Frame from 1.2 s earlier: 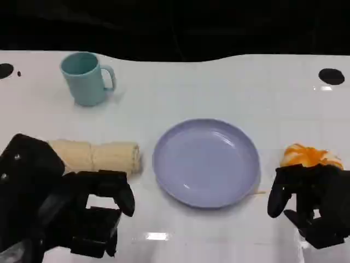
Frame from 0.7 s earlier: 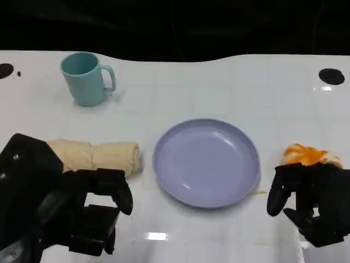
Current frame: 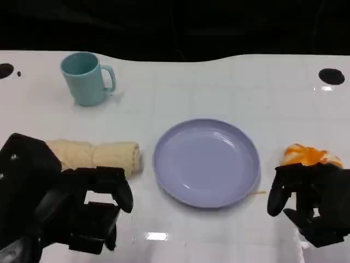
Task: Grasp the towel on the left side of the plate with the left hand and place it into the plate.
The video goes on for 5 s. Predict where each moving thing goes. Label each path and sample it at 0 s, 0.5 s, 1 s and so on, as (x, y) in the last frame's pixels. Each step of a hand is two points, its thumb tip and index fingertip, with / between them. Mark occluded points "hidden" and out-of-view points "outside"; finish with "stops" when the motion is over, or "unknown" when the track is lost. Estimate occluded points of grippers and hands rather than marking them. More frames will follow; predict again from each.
rolled beige towel: (92, 158) (92, 158) (92, 158) (92, 158) (91, 161) (97, 154) (107, 139) (129, 127) (186, 134) (191, 151) (195, 164)
left black robot hand: (112, 249)/(129, 212) (125, 204)/(141, 173) (115, 195)/(125, 138) (104, 184)/(111, 131) (100, 177)/(107, 138) (104, 169)/(111, 133) (112, 156)/(120, 118) (131, 147)/(140, 106) (186, 154)/(199, 110) (189, 166)/(210, 114) (192, 173)/(217, 115)
right black robot hand: (284, 209)/(272, 215) (281, 209)/(269, 215) (279, 209)/(266, 214) (276, 210)/(263, 216) (275, 211)/(262, 216) stops

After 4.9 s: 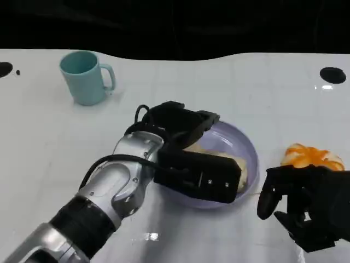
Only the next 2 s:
left black robot hand: (192, 176)/(219, 117) (190, 163)/(208, 109) (171, 167)/(189, 131) (121, 228)/(147, 185) (116, 255)/(132, 211)

